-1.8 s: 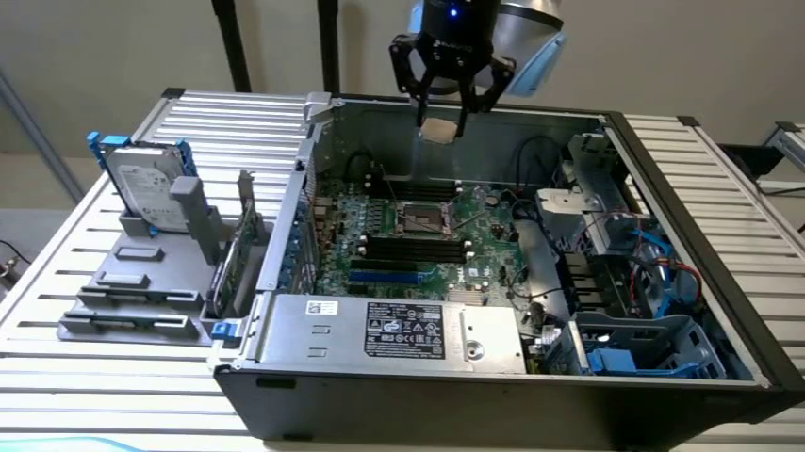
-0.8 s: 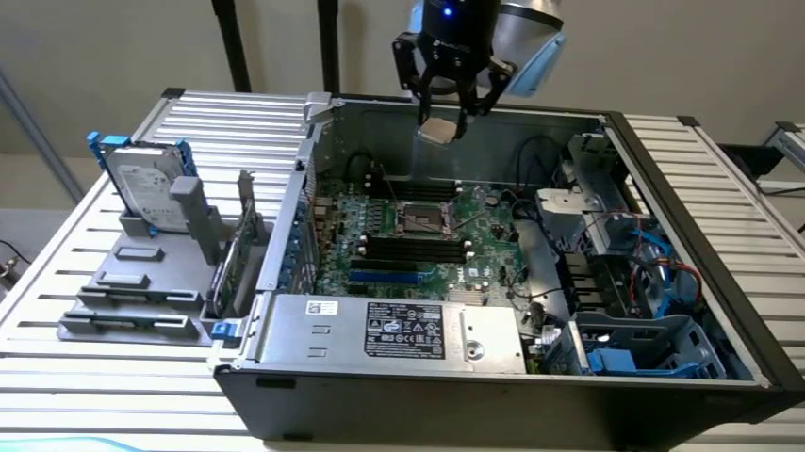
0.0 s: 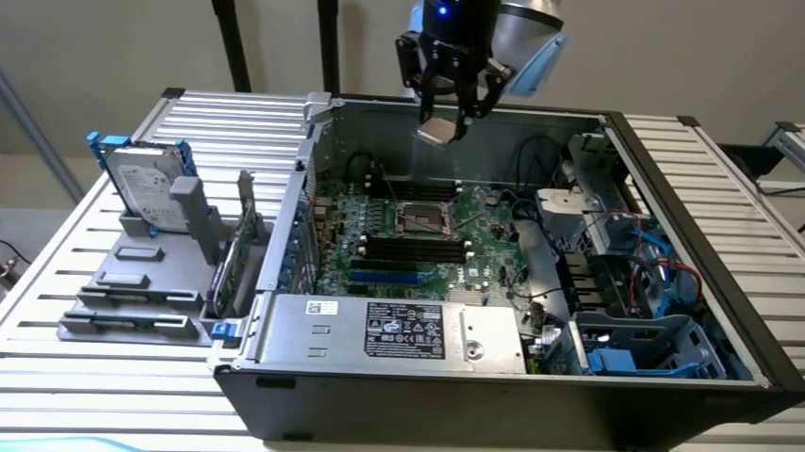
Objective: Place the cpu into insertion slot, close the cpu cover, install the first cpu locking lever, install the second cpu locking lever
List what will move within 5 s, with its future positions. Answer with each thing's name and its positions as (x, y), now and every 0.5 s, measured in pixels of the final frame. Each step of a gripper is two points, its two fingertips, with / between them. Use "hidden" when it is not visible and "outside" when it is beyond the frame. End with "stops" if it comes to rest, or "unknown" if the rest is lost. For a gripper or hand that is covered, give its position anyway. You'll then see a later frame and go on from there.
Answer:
gripper: (458, 136)/(428, 122) (458, 137)/(430, 122) (457, 137)/(431, 122) (457, 138)/(433, 122) (457, 139)/(434, 122) (456, 140)/(436, 122) (455, 140)/(438, 122) (454, 141)/(439, 122) stops

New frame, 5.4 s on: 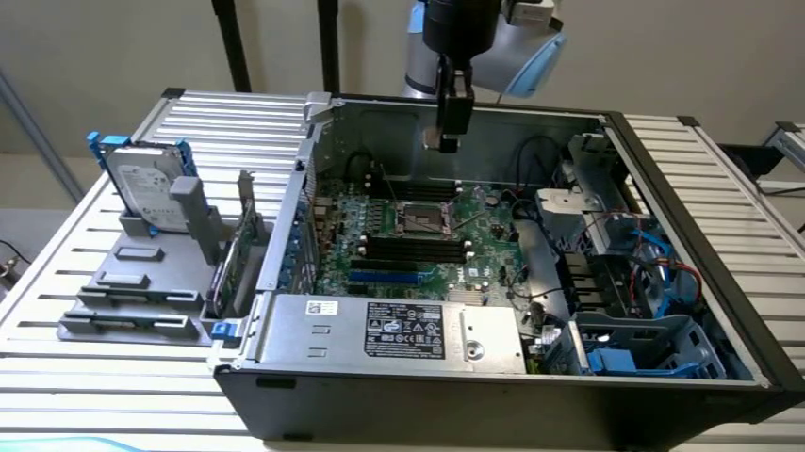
square silver CPU: (440, 138) (438, 143) (437, 147) (436, 152) (435, 158) (434, 163) (433, 169) (432, 175) (431, 180) (431, 185) (430, 190)
gripper: (448, 150)/(445, 131) (446, 156)/(443, 136) (444, 159)/(441, 139) (443, 165)/(440, 145) (442, 171)/(438, 151) (441, 176)/(437, 156) (440, 182)/(436, 162) (439, 188)/(435, 168) (438, 193)/(434, 173) (437, 198)/(433, 178) (436, 203)/(432, 183)

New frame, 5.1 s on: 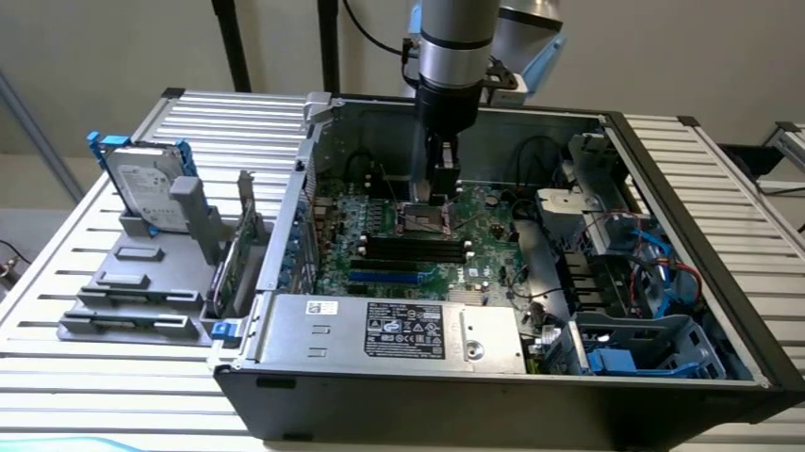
square silver CPU: (430, 191) (429, 195) (428, 200) (427, 204) (425, 209) stops
gripper: (435, 204)/(432, 184) (433, 209)/(430, 188) (432, 214)/(429, 193) (431, 218)/(428, 198) (430, 223)/(427, 202) (430, 226)/(427, 206) stops

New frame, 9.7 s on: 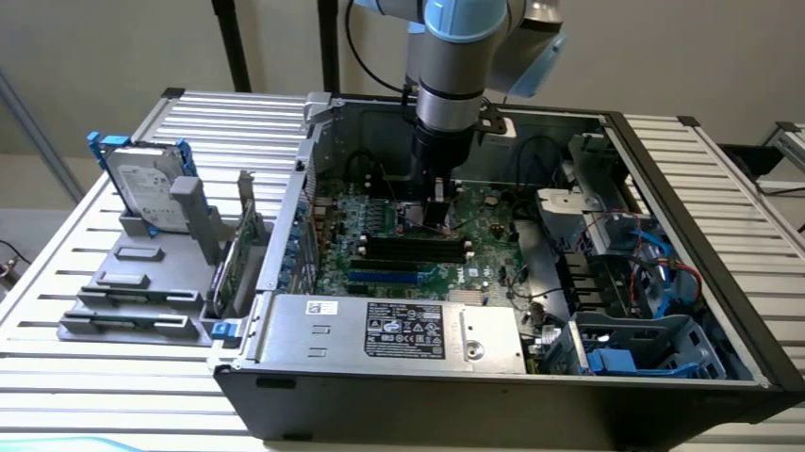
gripper: (428, 232)/(426, 211) (428, 232)/(426, 211) (428, 232)/(426, 211) (428, 232)/(426, 212) (428, 232)/(426, 212) (428, 232)/(426, 212) (428, 234)/(426, 210) (429, 233)/(427, 206) (430, 223)/(428, 196) (420, 214)/(419, 194) (404, 206)/(404, 197)

